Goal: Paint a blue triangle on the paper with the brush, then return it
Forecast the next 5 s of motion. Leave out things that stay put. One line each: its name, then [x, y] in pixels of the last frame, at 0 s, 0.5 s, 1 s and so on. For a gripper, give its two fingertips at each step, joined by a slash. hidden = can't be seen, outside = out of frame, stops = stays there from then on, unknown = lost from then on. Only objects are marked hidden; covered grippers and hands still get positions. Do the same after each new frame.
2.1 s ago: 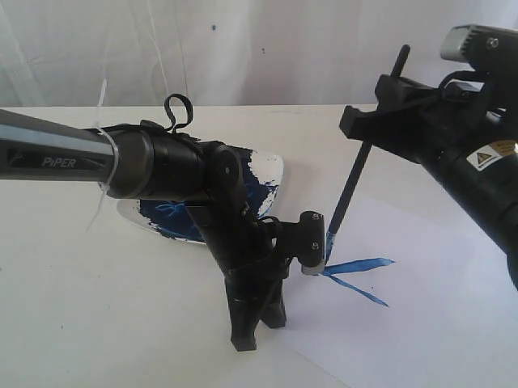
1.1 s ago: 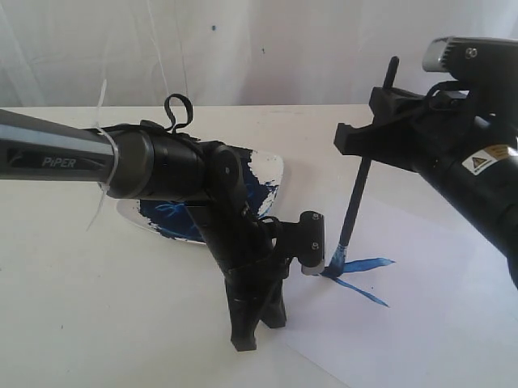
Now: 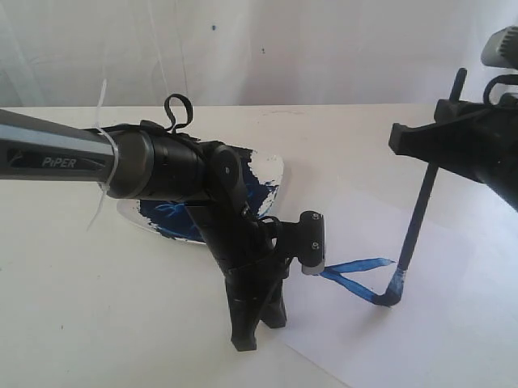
black paintbrush: [427, 188] [456, 184] [468, 160] [464, 139] [459, 127] [452, 120] [440, 131] [426, 142] [421, 150] [418, 156] [416, 160]
robot's right gripper: [441, 108]/[452, 108] [476, 101]/[488, 102] [509, 76]/outside [483, 67]/[496, 66] [457, 33]/[469, 31] [455, 38]/[466, 36] [453, 50]/[464, 49] [439, 68]/[449, 68] [430, 74]/[440, 74] [427, 79]/[437, 79] [423, 88]/[432, 88]

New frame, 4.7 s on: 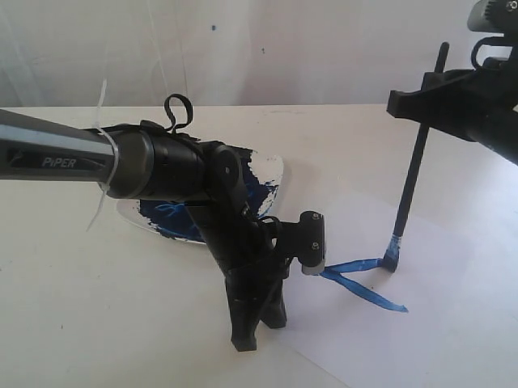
black paintbrush: [417, 158] [416, 162] [415, 172] [415, 185] [422, 178] [452, 139] [459, 136] [434, 140] [391, 131] [328, 105] [267, 113]
robot's left gripper: [279, 323]/[280, 326] [279, 323]/[280, 326] [279, 323]/[280, 326] [279, 323]/[280, 326] [279, 323]/[280, 326] [285, 277]/[285, 280] [115, 200]/[116, 203] [54, 238]/[56, 241] [70, 246]/[73, 249] [68, 251]/[70, 254] [59, 259]/[61, 261]
robot's right gripper: [425, 83]/[435, 83] [422, 89]/[432, 89] [421, 94]/[431, 94] [419, 101]/[429, 101] [425, 97]/[435, 96] [477, 32]/[489, 32] [472, 48]/[484, 47] [468, 56]/[480, 55] outside/[516, 9] [429, 46]/[432, 55] [356, 54]/[358, 62]

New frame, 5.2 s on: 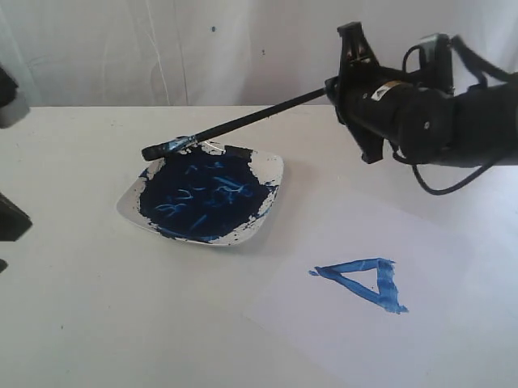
black paintbrush: [243, 121] [229, 151] [221, 176] [232, 182] [247, 179] [251, 181] stops
robot's left gripper: [17, 229]/[20, 232] outside outside outside outside outside outside outside outside outside outside
robot's right gripper: [331, 83]/[333, 91] [302, 127]/[303, 134] [295, 153]/[297, 159] [306, 157]/[307, 164] [314, 153]/[316, 159] [312, 149]/[318, 172] [309, 145]/[322, 176] [332, 132]/[339, 134] [379, 110]/[379, 110] [384, 102]/[384, 102] [398, 78]/[398, 78]

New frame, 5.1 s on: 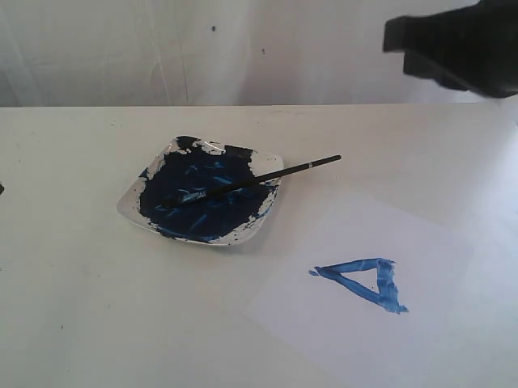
robot's right gripper: [415, 52]/[415, 52] outside outside outside outside outside outside outside stops

